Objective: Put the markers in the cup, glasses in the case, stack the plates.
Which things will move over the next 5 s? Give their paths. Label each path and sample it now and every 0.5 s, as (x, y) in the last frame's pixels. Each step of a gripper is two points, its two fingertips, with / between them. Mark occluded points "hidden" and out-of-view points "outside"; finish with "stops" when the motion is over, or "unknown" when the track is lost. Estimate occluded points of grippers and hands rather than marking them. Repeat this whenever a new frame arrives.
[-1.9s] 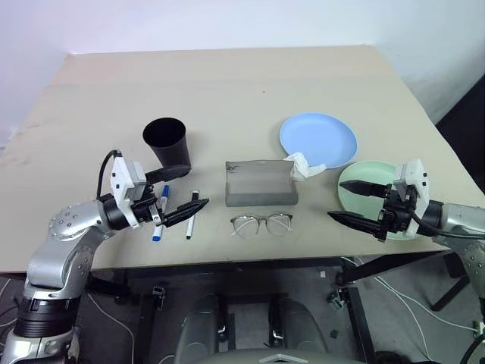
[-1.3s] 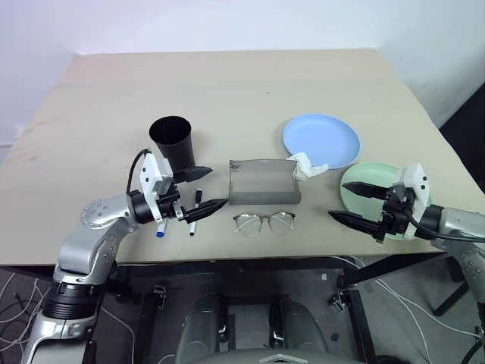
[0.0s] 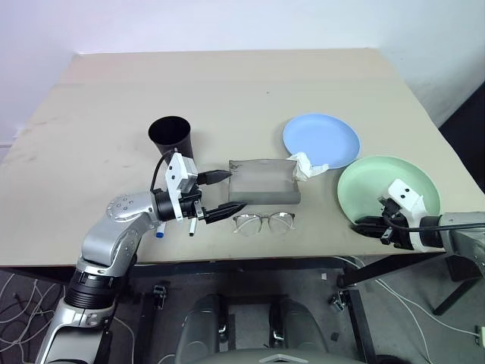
green plate: (389, 196) (384, 189) (404, 156) (350, 123) (314, 130) stops
crumpled white tissue: (304, 167) (304, 167) (304, 167) (304, 167) (304, 167) (304, 167) (304, 167) (304, 167) (300, 166) (303, 154) (321, 124)
left gripper: (233, 174)/(248, 203) (231, 173)/(247, 202) (231, 170)/(246, 199) (231, 168)/(246, 197) (224, 171)/(243, 199) stops
right gripper: (355, 221)/(351, 227) (369, 207)/(365, 212) (393, 174)/(390, 179) (338, 142)/(335, 146) (302, 150)/(299, 154) (302, 153)/(301, 162) (316, 130)/(306, 148) (307, 146)/(293, 166) (300, 162)/(291, 174) (305, 157)/(303, 161) (324, 129)/(322, 133)

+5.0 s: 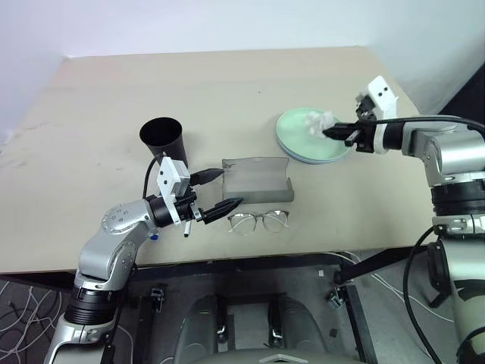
crumpled white tissue: (321, 124) (315, 132) (318, 134) stops
eyeglasses: (261, 224) (261, 224) (261, 224) (261, 224) (261, 224) (261, 224) (261, 224) (261, 224) (261, 224) (260, 210) (258, 183)
left gripper: (225, 171)/(244, 199) (224, 171)/(243, 198) (222, 169)/(241, 197) (212, 171)/(231, 199) (194, 178)/(214, 207) (191, 181)/(211, 210) (195, 181)/(214, 211) (198, 182)/(217, 212) stops
right gripper: (324, 129)/(322, 133) (319, 135)/(316, 139) (321, 128)/(307, 142) (313, 99)/(295, 116) (275, 160)/(271, 183) (260, 200)/(261, 225) (257, 207)/(260, 228) (257, 212)/(259, 225) (257, 218)/(258, 222) (258, 204)/(260, 209) (257, 177)/(258, 183)

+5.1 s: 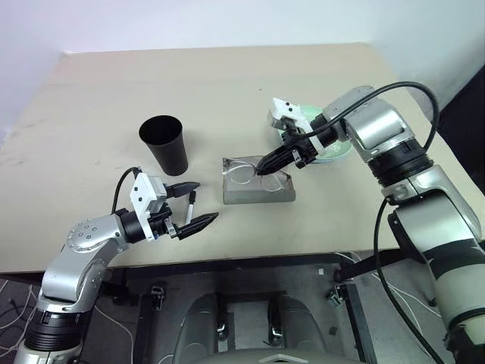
eyeglasses: (257, 175) (257, 176) (258, 187) (257, 187) (258, 178) (260, 183) (260, 188) (261, 191) stops
right gripper: (255, 169)/(257, 174) (255, 172)/(256, 177) (255, 183)/(257, 188) (253, 182)/(255, 193) (254, 171)/(256, 197) (255, 174)/(256, 196) (255, 179)/(255, 199) (255, 186)/(254, 202) (268, 162)/(264, 174) (281, 165)/(280, 171) (279, 180)/(279, 184)

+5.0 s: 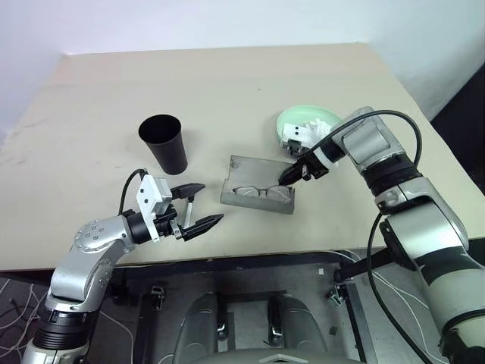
gray glasses case: (258, 185) (258, 185) (258, 185) (258, 185) (258, 194) stops
left gripper: (205, 185)/(224, 215) (206, 183)/(224, 212) (206, 181)/(224, 211) (203, 183)/(221, 212) (201, 181)/(218, 211) (200, 180)/(217, 210) (178, 171)/(199, 197) (129, 186)/(161, 197) (126, 187)/(163, 190) (135, 202)/(170, 205) (139, 211)/(171, 215)
right gripper: (279, 180)/(279, 184) (278, 174)/(277, 179) (273, 138)/(271, 142) (276, 156)/(274, 160) (264, 179)/(263, 184) (264, 193)/(263, 197) (258, 172)/(258, 184) (261, 155)/(257, 173) (267, 149)/(261, 167) (271, 146)/(265, 164) (273, 145)/(265, 162)

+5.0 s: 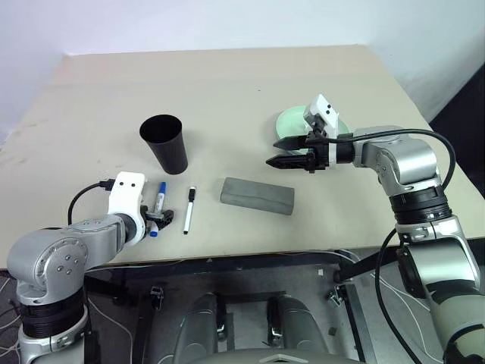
blue-capped marker: (160, 211) (152, 208) (113, 160) (64, 100) (120, 63) (154, 96) (158, 105) (159, 108) (160, 108) (167, 146) (176, 149)
left gripper: (139, 211)/(171, 215) (146, 210)/(154, 212) (109, 165)/(117, 165) (62, 108)/(72, 107) (116, 72)/(127, 73) (149, 101)/(160, 102) (153, 109)/(163, 111) (154, 112)/(164, 114) (155, 111)/(165, 114) (149, 108)/(174, 117) (148, 118)/(180, 130)
right gripper: (273, 145)/(265, 162) (274, 143)/(266, 158) (269, 138)/(261, 154) (264, 132)/(256, 149) (261, 135)/(254, 153) (268, 130)/(258, 149) (271, 128)/(261, 147) (274, 126)/(263, 146) (276, 126)/(265, 146) stops

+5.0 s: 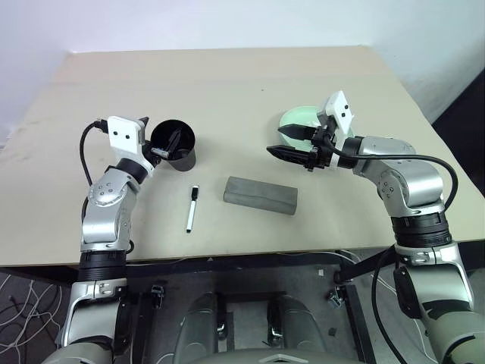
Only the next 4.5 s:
blue-capped marker: (176, 149) (181, 142) stops
black-capped marker: (191, 211) (191, 211) (191, 211) (191, 211) (191, 211) (191, 211) (191, 211) (191, 194) (191, 166) (190, 138)
left gripper: (148, 118)/(180, 130) (143, 100)/(178, 108) (138, 101)/(175, 108) (137, 135)/(174, 142) (147, 176)/(183, 182) (160, 188)/(192, 194) (172, 199)/(202, 206) (178, 185)/(199, 191) (182, 159)/(197, 165) (186, 133)/(194, 138)

